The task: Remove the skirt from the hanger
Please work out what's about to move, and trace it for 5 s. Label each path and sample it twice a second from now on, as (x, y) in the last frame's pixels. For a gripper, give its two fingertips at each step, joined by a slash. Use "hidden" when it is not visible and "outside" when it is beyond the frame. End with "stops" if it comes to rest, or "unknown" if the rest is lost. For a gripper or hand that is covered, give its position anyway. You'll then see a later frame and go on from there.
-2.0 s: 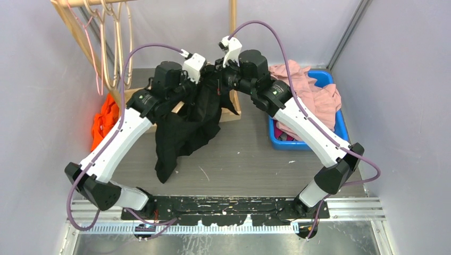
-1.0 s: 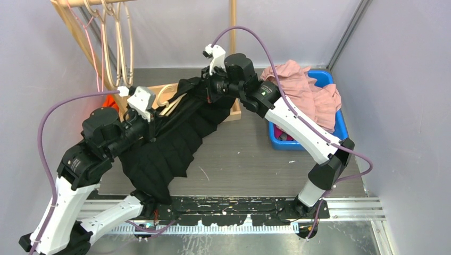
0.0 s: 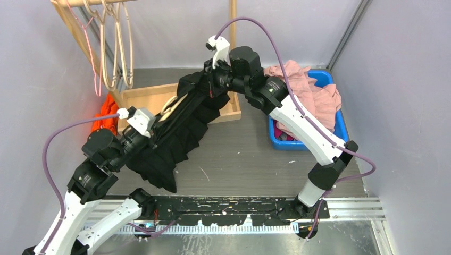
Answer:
black skirt: (178, 131) (190, 115) (210, 102) (205, 106) (200, 111) (209, 100) (222, 73) (218, 75) (204, 85) (190, 106) (179, 126)
wooden hanger: (169, 110) (177, 95) (194, 78) (183, 91) (178, 97) (188, 84) (201, 58) (195, 61) (174, 82) (166, 104) (163, 116)
robot's left gripper: (168, 117)/(170, 118) (179, 98)/(181, 100) (196, 82)/(198, 83) (182, 95)/(185, 97) (174, 105)/(177, 107) (190, 88)/(193, 89) (202, 54)/(204, 56) (206, 52)/(208, 53) (177, 67)/(180, 69) (179, 96)/(181, 98) (164, 124)/(166, 125)
robot's right gripper: (196, 84)/(197, 83) (199, 70)/(200, 70) (200, 68)/(200, 68) (201, 62)/(202, 61) (196, 69)/(196, 69) (199, 66)/(199, 66) (201, 61)/(201, 61) (199, 65)/(200, 65) (193, 67)/(194, 67) (194, 73)/(194, 72) (198, 75)/(198, 74)

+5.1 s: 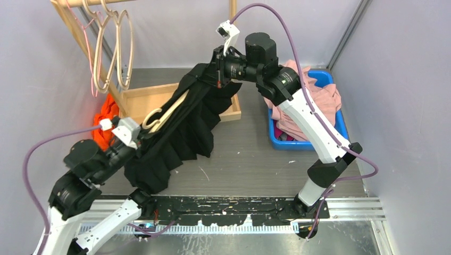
black skirt: (177, 129) (166, 138) (154, 144) (160, 138) (177, 120) (202, 100) (209, 98) (219, 98) (247, 89) (311, 72) (295, 104)
wooden hanger: (162, 118) (155, 124) (153, 122) (164, 112) (174, 96) (176, 91) (171, 95) (157, 106) (153, 112) (161, 111) (163, 111)
robot's left gripper: (159, 127)/(161, 129) (150, 137)/(152, 139) (144, 134)/(147, 136) (159, 121)/(161, 123) (173, 98)/(175, 99) (190, 78)/(192, 80) (189, 82)/(191, 84) (162, 110)/(164, 112) (154, 113)/(156, 114) (158, 113)/(160, 114) (161, 111)/(163, 113)
robot's right gripper: (198, 75)/(199, 75) (190, 84)/(191, 84) (183, 89)/(183, 89) (196, 84)/(196, 84) (202, 62)/(202, 62) (188, 68)/(188, 68) (196, 71)/(198, 69) (218, 57)/(219, 57) (258, 33)/(259, 33) outside (310, 49)/(311, 50)

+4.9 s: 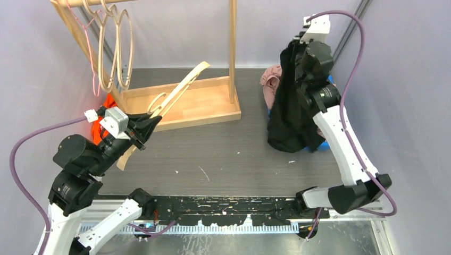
black skirt: (295, 103) (296, 108) (294, 115) (295, 114) (295, 114) (295, 114) (295, 114) (295, 114) (297, 115) (302, 121) (303, 118)
wooden hanger: (162, 111) (165, 103) (167, 68) (168, 39) (162, 31) (165, 26) (162, 33) (163, 36) (160, 37) (156, 36) (164, 35)
pink garment: (299, 101) (296, 98) (296, 98) (296, 98) (296, 98) (296, 98) (296, 98) (296, 98) (292, 86) (298, 87) (291, 90)
robot's left gripper: (160, 112)/(162, 114) (163, 106)/(166, 107) (167, 57)/(170, 58) (164, 28)/(166, 28) (158, 16)/(160, 15) (162, 13)/(164, 12) (149, 46)/(170, 39) (120, 64)/(145, 60) (135, 92)/(157, 90) (134, 95)/(157, 94) (151, 101)/(172, 98)
robot's right gripper: (304, 41)/(305, 41) (333, 61)/(334, 62) (298, 84)/(306, 90) (306, 61)/(321, 73) (307, 61)/(322, 73) (306, 63)/(322, 74) (304, 68)/(318, 79) (294, 83)/(295, 84) (280, 95)/(281, 96) (299, 101)/(301, 106) (283, 78)/(298, 88)

